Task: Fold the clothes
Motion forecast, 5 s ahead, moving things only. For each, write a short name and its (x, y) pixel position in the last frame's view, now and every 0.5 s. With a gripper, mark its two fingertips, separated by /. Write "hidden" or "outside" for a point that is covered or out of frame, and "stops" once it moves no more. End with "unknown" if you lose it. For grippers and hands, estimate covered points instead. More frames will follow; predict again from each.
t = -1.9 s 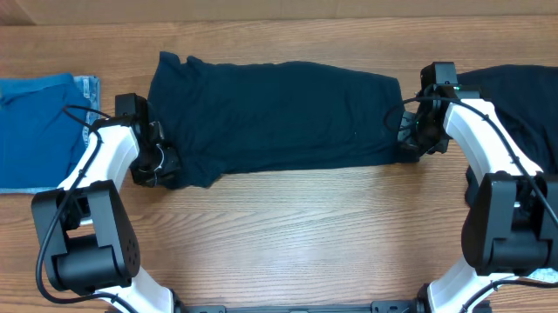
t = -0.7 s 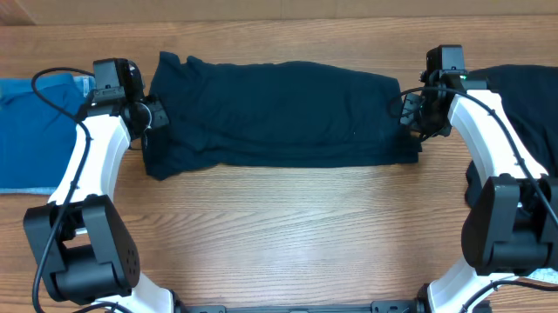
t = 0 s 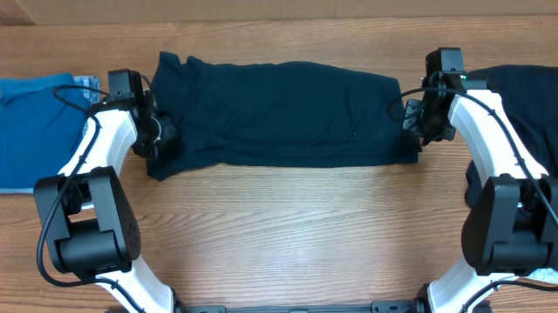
robot's left gripper: (163, 145)/(179, 136) (168, 156)/(184, 147) (168, 156)/(184, 147) (168, 156)/(184, 147) (168, 156)/(184, 147) (168, 156)/(184, 147) (168, 156)/(184, 147) (161, 153)/(188, 139) (239, 129)/(239, 129) (293, 151)/(293, 151) (296, 155)/(296, 155)
robot's right gripper: (414, 129)/(423, 132) (426, 132)/(433, 135) (416, 146)/(425, 149) (412, 149)/(423, 153) (415, 154)/(415, 154) (418, 113)/(418, 113) (398, 134)/(398, 134) (389, 149)/(389, 149) stops

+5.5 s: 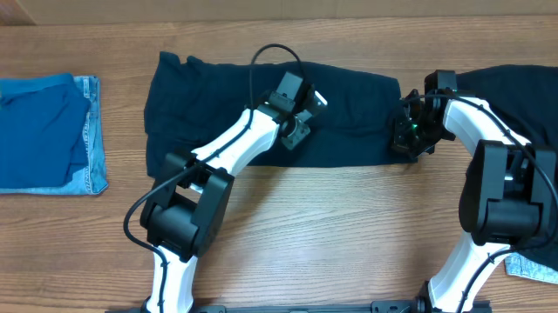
dark navy t-shirt: (269, 116) (269, 116) (269, 116) (269, 116) (269, 115) (269, 114) (269, 112) (269, 112) (269, 112) (269, 114) (268, 130)
robot's left gripper: (290, 125)/(290, 125) (263, 136)/(263, 136) (253, 132)/(253, 132) (227, 123)/(227, 123) (220, 134)/(223, 135) (205, 119)/(209, 120) (193, 119)/(206, 120) (177, 114)/(196, 114) (182, 148)/(200, 148) (175, 157)/(194, 157) (167, 182)/(178, 181)
robot's right gripper: (389, 148)/(389, 148) (389, 148)/(389, 148) (389, 148)/(389, 148) (389, 149)/(389, 149) (389, 152)/(389, 152) (389, 154)/(389, 154) (389, 154)/(389, 154) (398, 118)/(398, 118) (405, 136)/(405, 136) (402, 146)/(403, 146) (400, 158)/(403, 159)

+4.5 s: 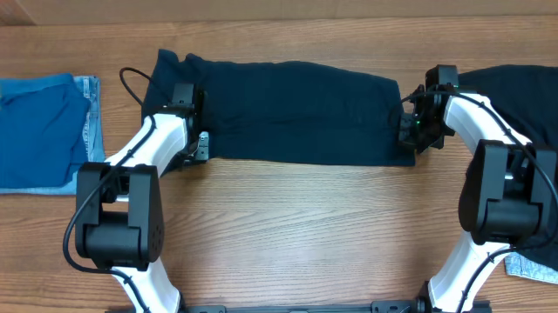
dark navy t-shirt: (269, 114) (268, 130) (266, 141) (264, 145) stops
robot's left gripper: (175, 157)/(194, 157) (167, 182)/(178, 181) (167, 196)/(175, 195) (165, 192)/(180, 190) (173, 134)/(201, 131) (170, 134)/(196, 131) (123, 112)/(157, 102) (127, 122)/(160, 112) (128, 126)/(161, 116) (127, 127)/(162, 116) (130, 85)/(157, 77)
robot's right gripper: (402, 146)/(403, 146) (400, 158)/(403, 159) (402, 172)/(402, 172) (408, 101)/(424, 106) (377, 90)/(403, 99) (374, 92)/(401, 102) (368, 98)/(396, 108) (366, 106)/(378, 112) (375, 120)/(377, 121) (382, 127)/(386, 129) (382, 128)/(386, 129)

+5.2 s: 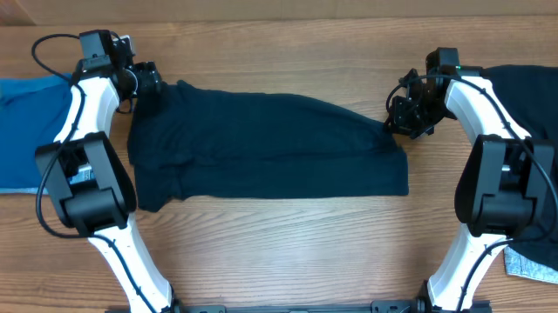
dark navy t-shirt: (262, 147) (262, 147) (262, 148) (265, 149) (267, 152) (268, 153) (268, 154) (268, 156) stops
robot's left gripper: (133, 86)/(159, 78) (138, 97)/(159, 90) (164, 107)/(164, 107) (151, 106)/(153, 105) (139, 121)/(141, 120) (139, 121)/(141, 120) (139, 121)/(141, 120) (139, 121)/(141, 120) (140, 123)/(142, 123) (140, 129)/(143, 128) (140, 128)/(143, 127)
robot's right gripper: (384, 129)/(388, 131) (386, 129)/(390, 131) (386, 127)/(390, 128) (386, 121)/(390, 122) (391, 93)/(407, 96) (362, 89)/(380, 88) (361, 116)/(378, 120) (370, 123)/(370, 123) (377, 131)/(378, 132) (375, 122)/(384, 124) (370, 110)/(385, 110)

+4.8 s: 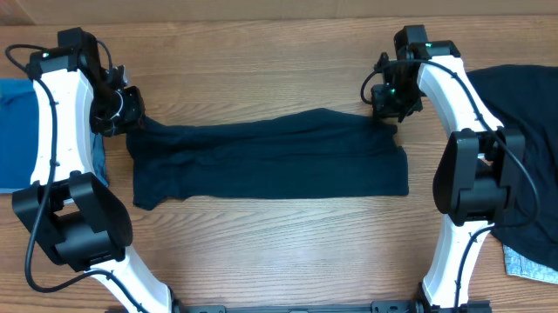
robot's left gripper: (140, 128)/(143, 127) (140, 128)/(143, 127) (140, 128)/(143, 127) (140, 128)/(143, 127) (140, 129)/(143, 128) (140, 139)/(142, 139) (136, 140)/(138, 140) (136, 139)/(138, 139) (136, 139)/(138, 138) (137, 138)/(137, 138) (144, 135)/(145, 135)
robot's right gripper: (374, 116)/(384, 116) (369, 104)/(385, 107) (367, 116)/(376, 118) (371, 111)/(371, 111) (381, 116)/(381, 116) (387, 125)/(389, 126) (378, 117)/(386, 119) (375, 126)/(385, 128) (371, 125)/(382, 127) (378, 122)/(378, 122) (389, 125)/(390, 125)

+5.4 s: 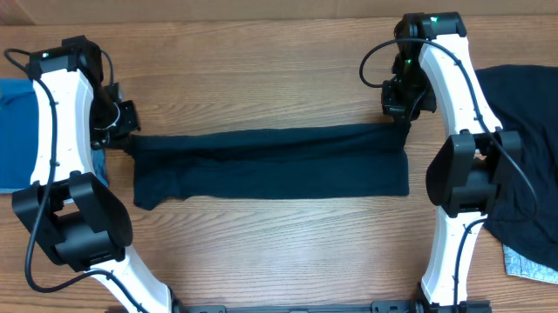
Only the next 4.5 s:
dark navy t-shirt: (269, 163) (271, 152) (273, 146) (277, 154) (279, 155) (279, 155) (279, 155) (277, 157) (276, 159) (275, 162)
robot's left gripper: (130, 147)/(130, 147) (127, 113)/(127, 113) (130, 112)/(130, 112) (137, 135)/(138, 135) (140, 140)/(140, 140) (140, 139)/(140, 139) (140, 139)/(140, 139) (140, 139)/(140, 139) (140, 139)/(140, 139) (138, 144)/(138, 144)
robot's right gripper: (397, 124)/(397, 124) (393, 93)/(393, 93) (391, 86)/(392, 86) (394, 106)/(396, 107) (380, 84)/(392, 85) (373, 87)/(385, 89) (378, 93)/(378, 93) (388, 113)/(388, 113) (391, 126)/(391, 126) (408, 137)/(408, 137)

